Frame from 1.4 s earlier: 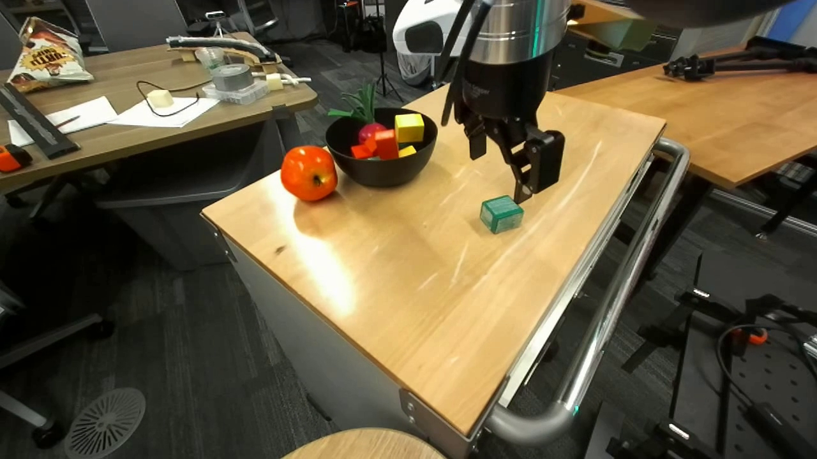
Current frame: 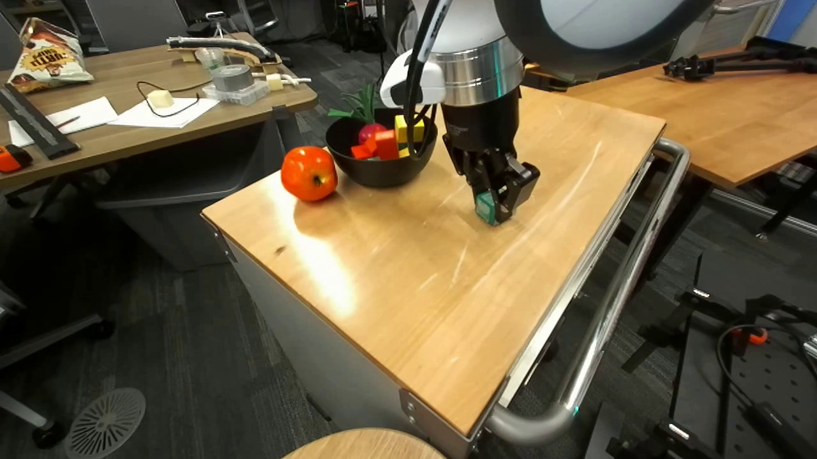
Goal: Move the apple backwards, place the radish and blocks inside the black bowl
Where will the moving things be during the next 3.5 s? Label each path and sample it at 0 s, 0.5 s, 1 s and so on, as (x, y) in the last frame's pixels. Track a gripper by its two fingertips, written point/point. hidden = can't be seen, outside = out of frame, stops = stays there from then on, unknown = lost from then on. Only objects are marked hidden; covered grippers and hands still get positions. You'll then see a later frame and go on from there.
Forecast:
green block: (493, 205) (449, 131) (401, 51) (380, 86) (360, 120) (343, 147) stops
gripper: (482, 203)/(502, 218) (451, 82)/(470, 103) (393, 49)/(412, 65) (365, 98)/(384, 106) (343, 78)/(385, 80) outside (340, 15)/(402, 8) (339, 14)/(402, 8)

